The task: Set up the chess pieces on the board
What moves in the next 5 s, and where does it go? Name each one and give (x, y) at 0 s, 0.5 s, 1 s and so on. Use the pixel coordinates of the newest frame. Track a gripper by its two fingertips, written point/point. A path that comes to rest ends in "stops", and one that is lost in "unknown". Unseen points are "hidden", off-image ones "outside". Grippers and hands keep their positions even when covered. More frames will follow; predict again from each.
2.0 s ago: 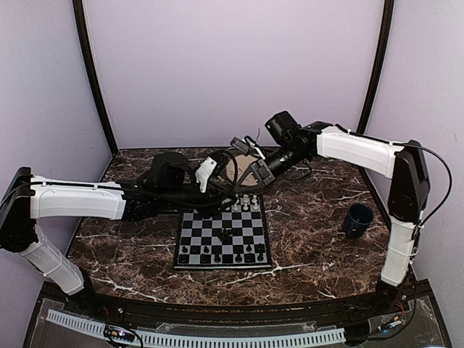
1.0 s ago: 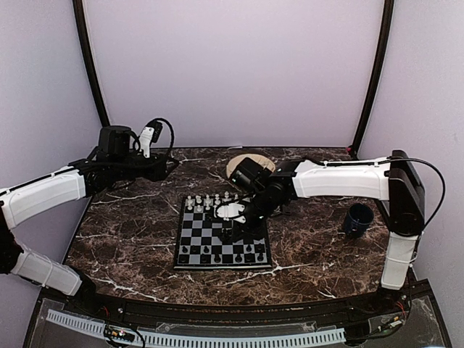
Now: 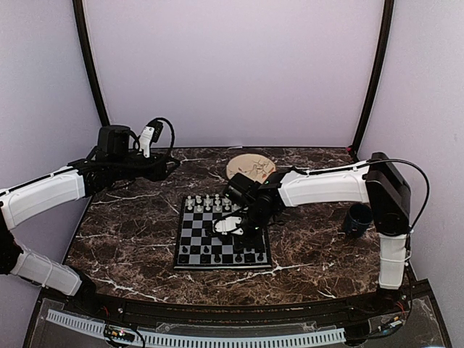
black chess pawn: hidden hidden (224, 231) (224, 231) (224, 231) (224, 231) (223, 231) (218, 230) (216, 240) (217, 249) (217, 249)
robot's left gripper: (168, 160)/(179, 163) (169, 161)/(180, 164) (189, 185)/(197, 189) (212, 224)/(217, 229) (217, 228)/(221, 233) (217, 228)/(221, 232) (218, 230)/(220, 233) (215, 224)/(217, 226) (216, 238)/(217, 240) (217, 246)/(218, 248) (216, 246)/(218, 251)
robot's right gripper: (237, 248)/(237, 247) (238, 251)/(238, 246) (248, 221)/(249, 214) (288, 205)/(291, 200) stops

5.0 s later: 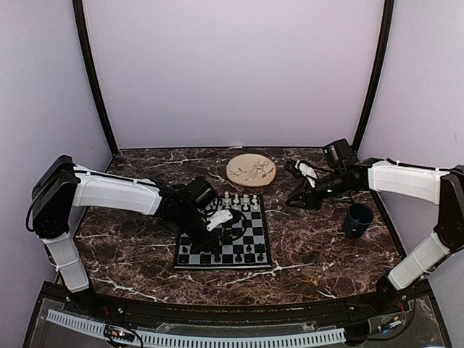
tall black chess piece: (222, 238) hidden hidden hidden (222, 238) (220, 237) (218, 237) (216, 236) (223, 225) (231, 214) (231, 213)
robot's left gripper: (216, 247)/(218, 251) (219, 234)/(224, 241) (219, 231)/(227, 238) (218, 235)/(227, 242) (215, 235)/(221, 239) (212, 233)/(219, 238) (212, 233)/(217, 237) (211, 233)/(216, 236) (220, 213)/(224, 217) (228, 213)/(231, 217) (228, 213)/(231, 217)
robot's right gripper: (287, 203)/(289, 198) (287, 204)/(289, 199) (287, 204)/(289, 199) (287, 204)/(289, 199) (287, 205)/(289, 200) (287, 206)/(289, 201) (287, 206)/(289, 201) (284, 189)/(286, 184) (267, 169)/(270, 166) (239, 196)/(240, 195) (234, 206)/(235, 205)

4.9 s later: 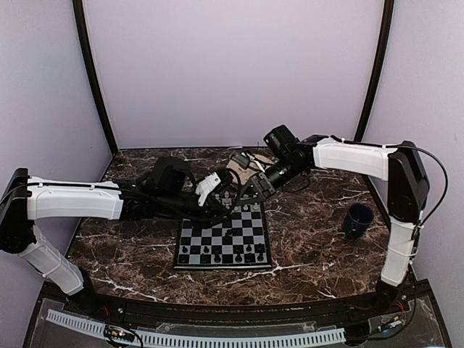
tall black chess piece: (231, 214) (231, 210) (232, 207) (234, 202) (230, 233) (228, 253) stops
robot's left gripper: (228, 213)/(231, 217) (229, 213)/(231, 217) (227, 212)/(231, 218) (192, 160)/(215, 176) (152, 157)/(178, 163) (154, 160)/(179, 166) (157, 160)/(180, 168) (158, 161)/(180, 169) (166, 167)/(184, 174) (207, 195)/(218, 205) (218, 225)/(226, 233)
robot's right gripper: (235, 204)/(236, 203) (232, 210)/(233, 209) (232, 211)/(232, 210) (236, 197)/(236, 196) (228, 236)/(228, 233) (229, 256)/(228, 253) (228, 257)/(228, 254) (229, 258)/(228, 253) (233, 236)/(233, 226) (284, 211)/(287, 202) (291, 208)/(294, 200)

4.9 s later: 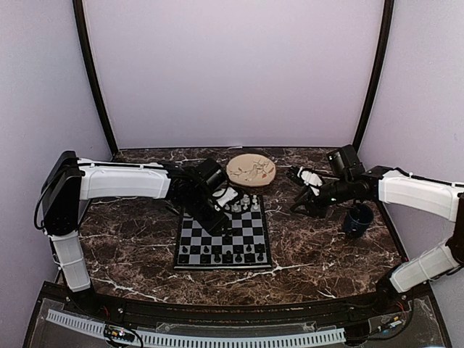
black chess pawn: (230, 232) (230, 232) (230, 232) (229, 232) (228, 234) (227, 241) (227, 246) stops
robot's left gripper: (218, 224)/(225, 232) (222, 225)/(230, 232) (223, 229)/(231, 235) (224, 233)/(226, 235) (223, 236)/(224, 237) (227, 243)/(228, 244) (226, 247)/(228, 248) (226, 245)/(229, 249) (225, 243)/(229, 249) (224, 243)/(228, 249) (227, 238)/(232, 246)

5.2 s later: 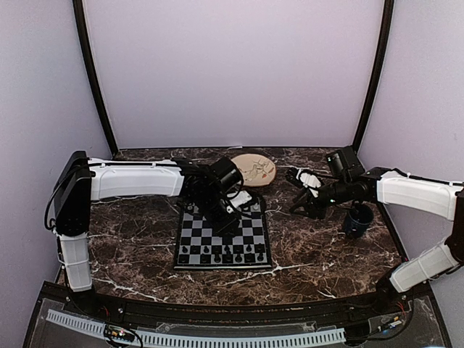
small black chess piece: (227, 236) (227, 236) (227, 236) (227, 236) (234, 221) (243, 204) (243, 203) (243, 202) (241, 194) (235, 226) (232, 241)
robot's left gripper: (229, 228)/(235, 236) (228, 225)/(236, 235) (227, 228)/(232, 235) (229, 231)/(232, 235) (230, 223)/(233, 227) (237, 204)/(241, 207) (239, 201)/(243, 205) (239, 201)/(243, 205) (217, 200)/(227, 209) (182, 195)/(195, 200) (182, 199)/(194, 202)
robot's right gripper: (291, 211)/(294, 202) (291, 209)/(295, 201) (292, 209)/(295, 200) (292, 208)/(295, 200) (277, 167)/(282, 161) (252, 185)/(256, 185) (242, 195)/(244, 197) (243, 200)/(243, 200) (243, 194)/(243, 194) (237, 226)/(237, 225) (233, 240)/(233, 239)

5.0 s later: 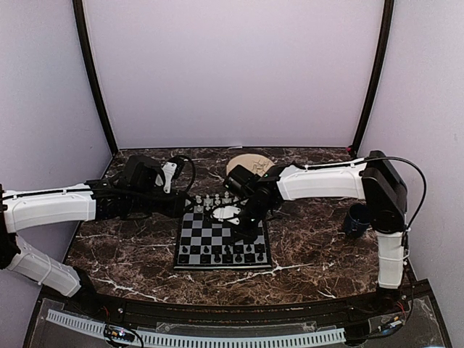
small black chess piece: (232, 241) (231, 240) (231, 240) (231, 240) (231, 240) (231, 240) (230, 240) (229, 235) (220, 225) (194, 245) (194, 251)
robot's left gripper: (182, 199)/(194, 202) (183, 204)/(195, 208) (208, 213)/(217, 220) (217, 224)/(224, 232) (217, 229)/(224, 237) (228, 233)/(234, 240) (232, 236)/(234, 238) (232, 233)/(233, 234) (223, 216)/(224, 217) (195, 241)/(196, 243) (196, 248)/(198, 250)
robot's right gripper: (233, 240)/(233, 239) (231, 240)/(232, 232) (253, 210)/(256, 201) (294, 186)/(305, 171) (309, 188)/(323, 176) (308, 189)/(319, 176) (308, 190)/(318, 178) (308, 191)/(317, 179) (307, 193)/(316, 181) stops

